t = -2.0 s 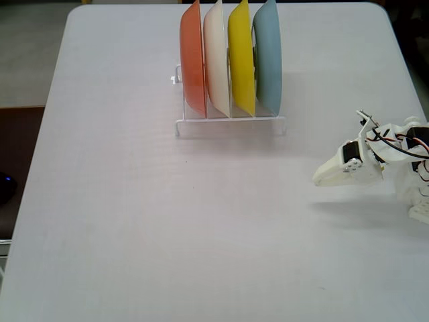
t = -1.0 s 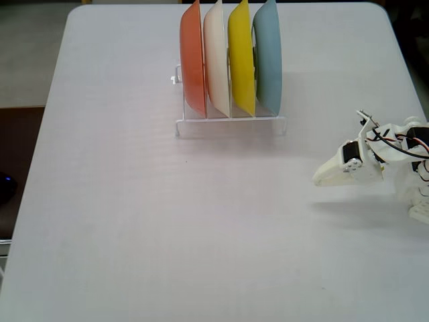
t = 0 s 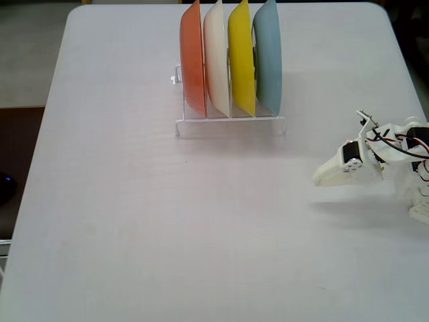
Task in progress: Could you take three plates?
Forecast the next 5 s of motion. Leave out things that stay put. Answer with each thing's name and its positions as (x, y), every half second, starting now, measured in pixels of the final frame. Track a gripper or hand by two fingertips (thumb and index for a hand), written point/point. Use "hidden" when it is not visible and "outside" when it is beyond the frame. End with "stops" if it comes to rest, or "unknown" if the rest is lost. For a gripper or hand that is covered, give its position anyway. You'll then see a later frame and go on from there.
gripper: (313, 175)/(313, 175) (313, 175)/(313, 175) (313, 175)/(313, 175) (313, 175)/(313, 175) (305, 164)/(305, 164) (311, 131)/(311, 131) (301, 76)/(301, 76) (292, 52)/(284, 50) (287, 41)/(274, 39) (283, 34)/(266, 32) (276, 38)/(269, 38)

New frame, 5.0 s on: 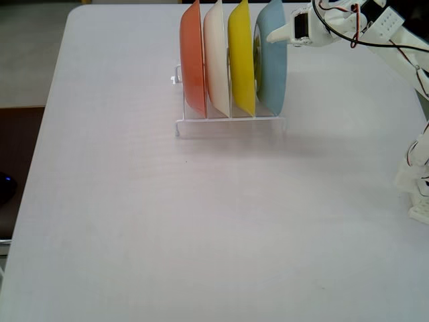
blue plate: (271, 56) (279, 48) (295, 43) (289, 80) (265, 127) (249, 137) (236, 147) (186, 188) hidden hidden hidden
human hand: outside outside outside outside outside (109, 138)/(116, 160) (161, 106)/(171, 124) (127, 132)/(134, 153) outside outside outside
gripper: (276, 38)/(269, 38) (278, 20)/(277, 20) outside (324, 14)/(325, 14) (306, 48)/(307, 47) (289, 56)/(289, 55) (288, 55)/(289, 54) (272, 61)/(291, 21) (283, 26)/(285, 17) (262, 31)/(246, 17) (247, 34)/(236, 25)

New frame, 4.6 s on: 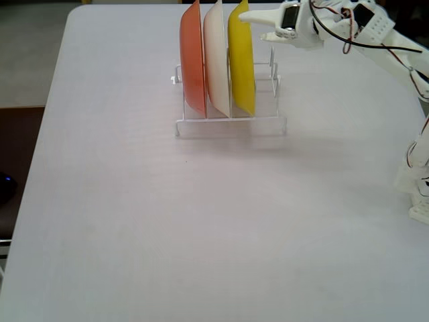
yellow plate: (242, 58) (249, 53) (257, 47) (276, 50) (292, 85) (266, 88) (259, 88) (254, 88) hidden hidden hidden
human hand: outside outside outside outside outside outside (141, 191)/(157, 179) (199, 160)/(206, 152) outside outside outside
gripper: (259, 31)/(241, 17) (246, 29)/(242, 26) (255, 13)/(255, 13) outside (330, 19)/(330, 19) (323, 19)/(323, 18) (318, 20)/(319, 19) (317, 21)/(318, 20) (295, 38)/(319, 11) (275, 22)/(275, 19) (243, 31)/(231, 17)

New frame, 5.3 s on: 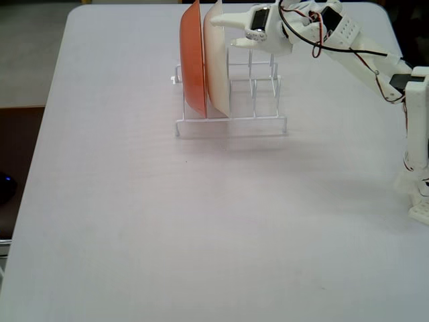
cream plate: (217, 58) (217, 58) (223, 57) (247, 44) (275, 63) (243, 92) (185, 116) (183, 113) (181, 110) hidden hidden
gripper: (231, 37)/(216, 22) (223, 43)/(211, 31) (226, 35)/(226, 34) (256, 1)/(256, 1) (319, 5)/(320, 4) (309, 16)/(310, 15) (241, 46)/(242, 45) (240, 42)/(241, 42) (240, 42)/(241, 41) (225, 58)/(239, 34) (261, 45)/(278, 11)

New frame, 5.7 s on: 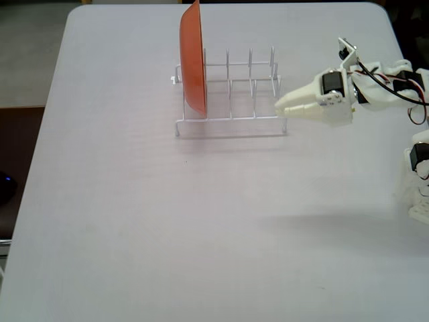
gripper: (276, 101)/(276, 100) (293, 120)/(293, 120) (305, 141)/(305, 140) (307, 151)/(307, 150) (307, 162)/(307, 162) (310, 172)/(310, 172) (313, 176)/(313, 176) stops

